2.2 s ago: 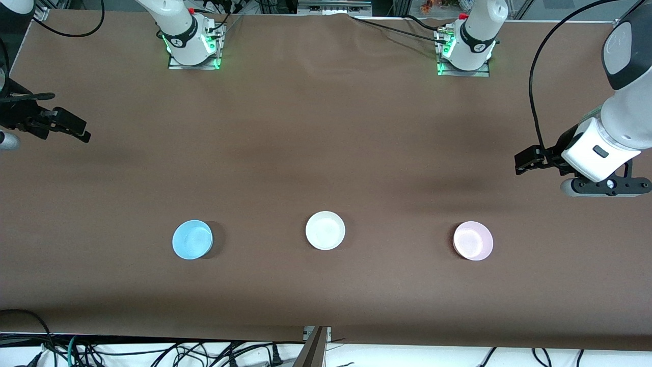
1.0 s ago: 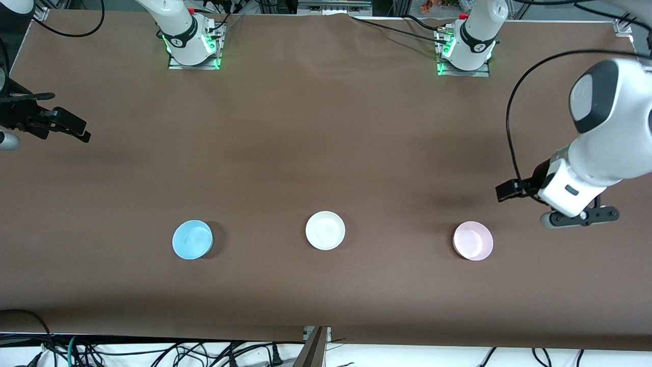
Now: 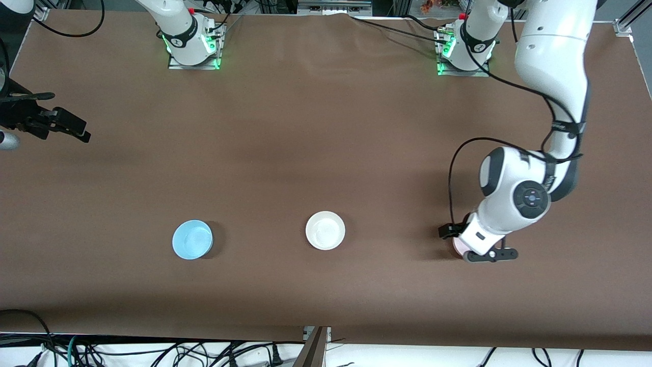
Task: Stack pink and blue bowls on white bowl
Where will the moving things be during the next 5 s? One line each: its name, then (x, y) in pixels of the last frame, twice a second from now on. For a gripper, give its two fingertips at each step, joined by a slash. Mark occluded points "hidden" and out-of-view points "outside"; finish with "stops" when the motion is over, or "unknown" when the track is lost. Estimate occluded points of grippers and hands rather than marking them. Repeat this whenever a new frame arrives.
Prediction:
pink bowl: (473, 241) (473, 241) (473, 241) (473, 241) (473, 241) (472, 239) (465, 236) (456, 235) (447, 233) (415, 220) (389, 212)
robot's left gripper: (444, 236)/(473, 234) (438, 236)/(465, 234) (438, 238)/(464, 237) (437, 237)/(462, 235) (441, 235)/(460, 234) (445, 235)/(455, 234) (449, 235)/(451, 234) (444, 239)/(445, 239) (425, 238)/(426, 237) (394, 224)/(395, 224) (368, 219)/(369, 218)
robot's right gripper: (48, 136)/(86, 139) (47, 136)/(86, 139) (47, 136)/(86, 139) (52, 135)/(90, 136) (54, 136)/(93, 135) (51, 136)/(91, 135) (51, 136)/(90, 135) (49, 139)/(88, 139) (49, 142)/(89, 142) (49, 145)/(88, 145) (69, 161)/(105, 160)

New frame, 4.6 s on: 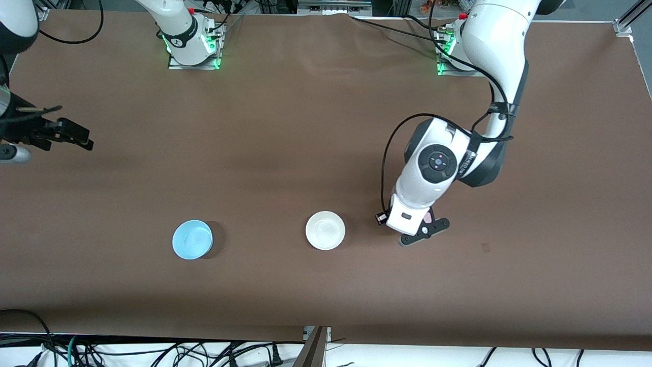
pink bowl: (410, 218) (384, 211) (357, 212) (341, 208) (335, 207) (331, 207) (330, 208) (328, 210) (326, 213) (326, 218) (326, 221)
blue bowl: (193, 240) (193, 240) (193, 240) (193, 240) (193, 240) (193, 240) (193, 240) (193, 240) (192, 240) (189, 242) (178, 237)
robot's left gripper: (390, 222)/(390, 222) (364, 219)/(364, 218) (339, 225)/(340, 224) (326, 224)/(327, 223) (321, 223)/(322, 222) (320, 225)/(321, 224) (318, 226)/(319, 225) (320, 227)/(320, 226) (316, 230)/(316, 229) (317, 235)/(317, 234) (317, 236)/(318, 235)
robot's right gripper: (51, 147)/(90, 147) (74, 164)/(109, 164) (95, 200)/(128, 200) (151, 238)/(179, 236) (166, 251)/(193, 250) (160, 244)/(184, 244) (164, 241)/(185, 242) (170, 241)/(182, 241) (174, 241)/(179, 241) (174, 243)/(175, 243) (162, 240)/(163, 240)

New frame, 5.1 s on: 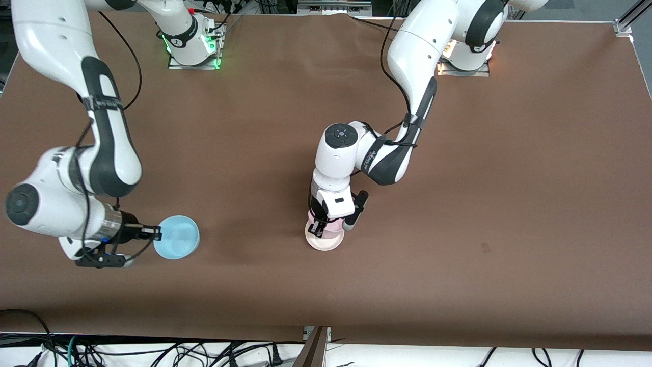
blue bowl: (176, 236) (162, 223) (162, 216) (194, 220) (242, 225) (289, 231) (313, 231) (322, 229) stops
robot's left gripper: (317, 236)/(318, 235) (314, 239)/(319, 232) (314, 241)/(320, 231) (326, 235)/(333, 225) (344, 226)/(353, 217) (385, 220)/(397, 210) (452, 214)/(467, 207) (475, 213)/(491, 208) (494, 209)/(511, 205) (500, 204)/(517, 201) (503, 200)/(523, 197)
robot's right gripper: (158, 237)/(159, 237) (140, 217)/(141, 217) (136, 214)/(137, 214) (177, 221)/(178, 221) (223, 230)/(224, 230) (272, 226)/(273, 226) (299, 224)/(299, 224) (305, 221)/(306, 221) (308, 221)/(308, 221) (302, 220)/(313, 225) (245, 231)/(271, 245)

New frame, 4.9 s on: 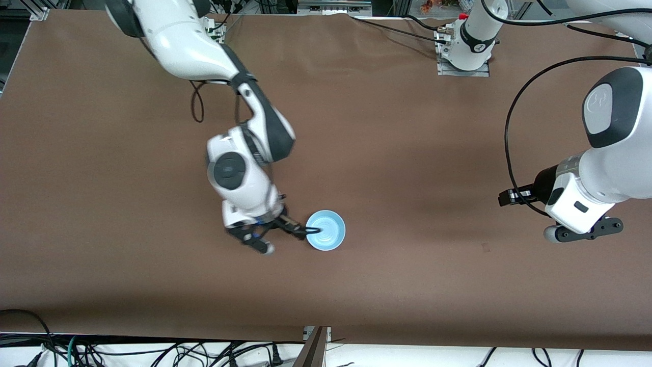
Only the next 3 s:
robot's left gripper: (501, 201)/(520, 198) (508, 193)/(531, 191) (480, 181)/(504, 181) (454, 165)/(479, 166) (444, 148)/(469, 151) (454, 139)/(480, 140) (497, 148)/(523, 147)
robot's right gripper: (273, 224)/(297, 237) (156, 236)/(182, 251) (132, 215)/(162, 229) (98, 201)/(130, 213) (101, 196)/(134, 207) (89, 156)/(123, 165) (91, 144)/(126, 152)

